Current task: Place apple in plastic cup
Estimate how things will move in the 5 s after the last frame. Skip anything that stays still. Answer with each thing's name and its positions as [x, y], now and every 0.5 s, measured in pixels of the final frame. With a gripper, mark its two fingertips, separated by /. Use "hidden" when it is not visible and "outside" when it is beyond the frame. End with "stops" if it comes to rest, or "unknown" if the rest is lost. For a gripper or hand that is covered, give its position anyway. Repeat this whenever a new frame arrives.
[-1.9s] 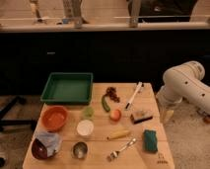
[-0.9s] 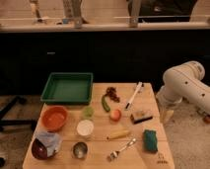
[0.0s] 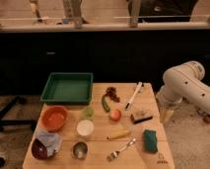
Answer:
robot's right gripper: [163, 121]/[156, 97] [163, 121]/[156, 97] [162, 121]/[156, 97] [151, 123]/[143, 99] [140, 124]/[133, 101] [131, 123]/[127, 101] [130, 123]/[126, 101] [129, 123]/[125, 101] [121, 123]/[118, 102] [116, 123]/[114, 102] [115, 123]/[113, 103]

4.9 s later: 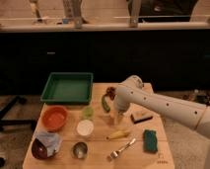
red apple: [116, 115] [116, 115] [116, 115] [115, 115] [115, 115] [115, 112] [111, 109] [104, 108] [98, 109] [97, 109] [91, 109]
robot's right gripper: [116, 123]/[113, 103] [115, 122]/[113, 103] [116, 123]/[114, 104] [116, 123]/[114, 105] [116, 118]/[115, 110] [115, 111]/[115, 110] [111, 108]/[110, 107] [103, 107]/[103, 106] [97, 109]/[97, 108] [97, 109]/[97, 107] [92, 108]/[91, 107]

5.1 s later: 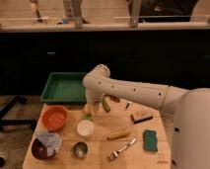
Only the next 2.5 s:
robot's right gripper: [90, 108]/[90, 107] [88, 107]/[87, 106] [86, 109]/[86, 108] [87, 113]/[84, 105] [90, 117]/[82, 100] [90, 118]/[82, 100]

